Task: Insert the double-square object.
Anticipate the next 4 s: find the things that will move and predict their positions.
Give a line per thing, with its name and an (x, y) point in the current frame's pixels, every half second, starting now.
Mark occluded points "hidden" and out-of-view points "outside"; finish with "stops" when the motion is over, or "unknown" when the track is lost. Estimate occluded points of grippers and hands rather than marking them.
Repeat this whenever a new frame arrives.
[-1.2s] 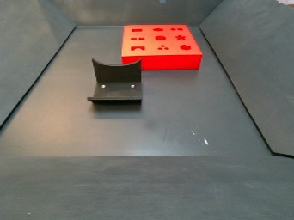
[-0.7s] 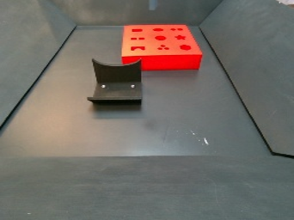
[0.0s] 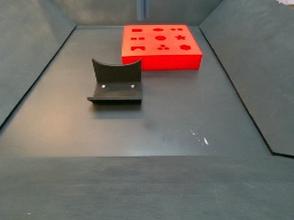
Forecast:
blue double-square peg: (143, 6) (144, 8) (142, 10) (134, 12) (135, 13) (136, 15) (137, 16) (138, 17) (139, 18)

